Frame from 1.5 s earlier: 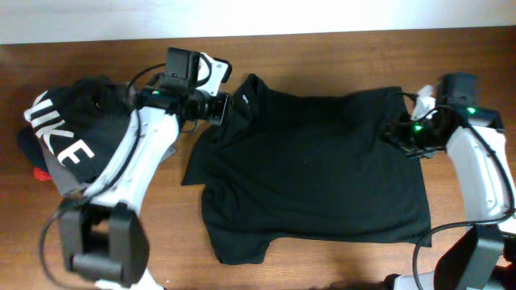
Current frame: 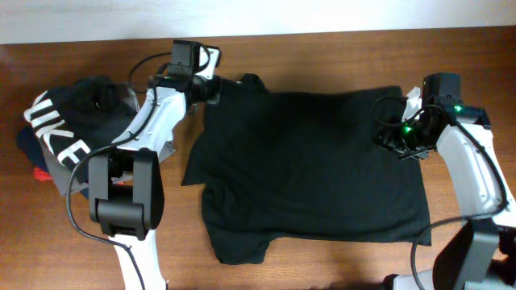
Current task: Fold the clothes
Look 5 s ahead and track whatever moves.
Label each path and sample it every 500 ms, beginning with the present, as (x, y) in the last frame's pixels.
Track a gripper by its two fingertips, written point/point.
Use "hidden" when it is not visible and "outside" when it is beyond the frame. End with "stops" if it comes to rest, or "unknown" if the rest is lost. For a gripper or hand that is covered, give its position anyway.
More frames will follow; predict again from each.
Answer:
black t-shirt: (309, 166) (318, 168) (328, 170) (334, 172) (334, 172) (334, 172) (334, 172) (329, 170) (312, 165) (310, 164) (321, 168)
robot's left gripper: (215, 86)/(215, 86) (192, 87)/(195, 87) (179, 86)/(207, 89) (198, 114)/(221, 116) (230, 147)/(232, 147) (216, 134)/(216, 134) (216, 156)/(232, 155) (218, 142)/(218, 142) (191, 123)/(203, 123) (194, 126)/(194, 126) (185, 101)/(202, 102)
robot's right gripper: (375, 140)/(390, 146) (369, 158)/(375, 160) (411, 175)/(411, 175) (423, 155)/(435, 166) (424, 145)/(437, 156) (424, 146)/(437, 157) (423, 145)/(436, 156) (423, 144)/(436, 156) (419, 146)/(433, 158) (406, 182)/(406, 182) (438, 199)/(438, 199)

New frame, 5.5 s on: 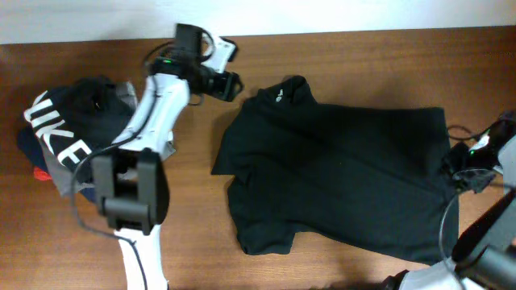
black t-shirt: (337, 172) (337, 172) (329, 164) (315, 150) (314, 149) (314, 149) (313, 150) (311, 152) (310, 154) stops
robot's left gripper: (225, 79)/(243, 87) (253, 87)/(266, 94) (260, 67)/(260, 67) (228, 41)/(240, 46) (186, 64)/(217, 70) (161, 116)/(190, 120) (209, 199)/(232, 202) (221, 240)/(248, 242) (236, 240)/(236, 240) (215, 236)/(215, 236) (215, 235)/(215, 235)
robot's right gripper: (438, 171)/(446, 180) (398, 151)/(409, 157) (397, 152)/(408, 158) (396, 151)/(409, 158) (407, 152)/(427, 165) (405, 154)/(424, 167) (404, 164)/(428, 180) (392, 179)/(415, 195) (393, 175)/(418, 193) (397, 193)/(421, 214) (416, 217)/(435, 246)

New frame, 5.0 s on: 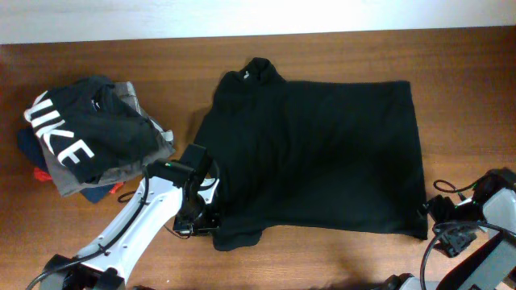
black t-shirt: (310, 156) (310, 157) (311, 159) (314, 153) (315, 142) (313, 140) (313, 140) (313, 140) (311, 146) (309, 152) (305, 158)
robot's left gripper: (215, 235)/(215, 235) (215, 235)/(215, 235) (212, 248)/(212, 248) (221, 199)/(221, 199) (228, 148)/(228, 148) (197, 151)/(223, 155) (197, 176)/(223, 178) (214, 187)/(215, 187) (213, 184)/(213, 184) (198, 186)/(198, 186) (179, 153)/(199, 154)
robot's right gripper: (415, 219)/(434, 246) (419, 234)/(421, 237) (442, 220)/(443, 221) (452, 188)/(452, 189) (438, 157)/(438, 158) (426, 148)/(438, 167) (417, 172)/(431, 193) (413, 178)/(427, 198) (418, 179)/(423, 188) (440, 199)/(443, 205) (445, 182)/(457, 204)

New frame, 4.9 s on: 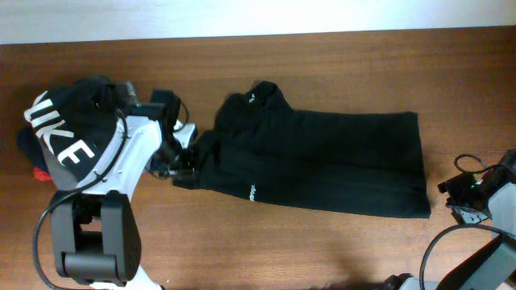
black t-shirt: (305, 158) (304, 158) (299, 158) (294, 158) stops
robot's left gripper: (182, 174)/(197, 174) (190, 132)/(209, 136) (189, 149)/(189, 149) (170, 110)/(200, 114) (232, 82)/(251, 93) (240, 92)/(251, 101) (235, 98)/(252, 111) (246, 107)/(246, 107) (233, 93)/(233, 93) (229, 87)/(229, 87) (225, 79)/(235, 86)
robot's right gripper: (442, 190)/(454, 212) (437, 173)/(448, 195) (425, 169)/(439, 189) (406, 149)/(423, 164) (397, 149)/(413, 163) (396, 150)/(413, 164) (396, 151)/(413, 164) (397, 149)/(414, 162) (407, 132)/(423, 143) (410, 113)/(425, 127) (389, 108)/(402, 117)

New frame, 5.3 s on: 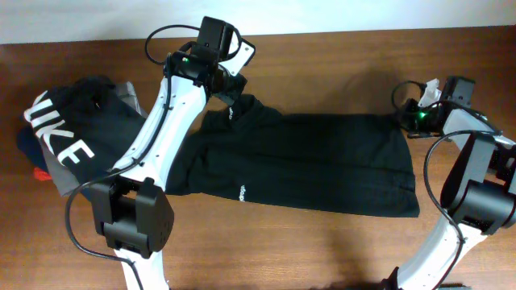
robot's left gripper: (225, 80)/(236, 86) (239, 101)/(250, 109) (242, 104)/(242, 104) (221, 99)/(221, 99) (226, 93)/(243, 101) (239, 102)/(241, 103) (226, 95)/(226, 95) (233, 96)/(247, 98) (236, 103)/(236, 103) (212, 105)/(212, 105) (207, 104)/(207, 104)
robot's right gripper: (392, 116)/(393, 117) (406, 105)/(406, 105) (408, 107)/(408, 107) (410, 111)/(410, 111) (417, 110)/(418, 110) (417, 110)/(418, 110) (417, 111)/(417, 111) (417, 111)/(417, 111) (417, 111)/(417, 111) (416, 115)/(416, 115) (412, 131)/(412, 131)

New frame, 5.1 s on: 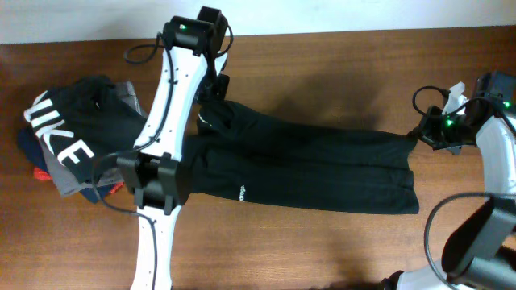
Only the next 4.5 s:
black t-shirt: (292, 164) (291, 170) (290, 175) (290, 175) (301, 172) (319, 168) (331, 165) (307, 167) (302, 168) (302, 168)
robot's left gripper: (207, 103)/(207, 103) (199, 143)/(199, 143) (194, 157)/(208, 161) (184, 153)/(206, 159) (146, 127)/(178, 128) (147, 127)/(179, 127) (147, 123)/(179, 124) (147, 123)/(180, 123) (146, 122)/(181, 122) (154, 131)/(190, 131)
robot's right gripper: (414, 133)/(414, 133) (416, 152)/(417, 152) (415, 163)/(436, 174) (397, 164)/(428, 181) (385, 176)/(396, 182) (413, 159)/(414, 160) (416, 143)/(417, 144) (330, 146)/(336, 147) (316, 156)/(336, 157) (318, 140)/(334, 140)

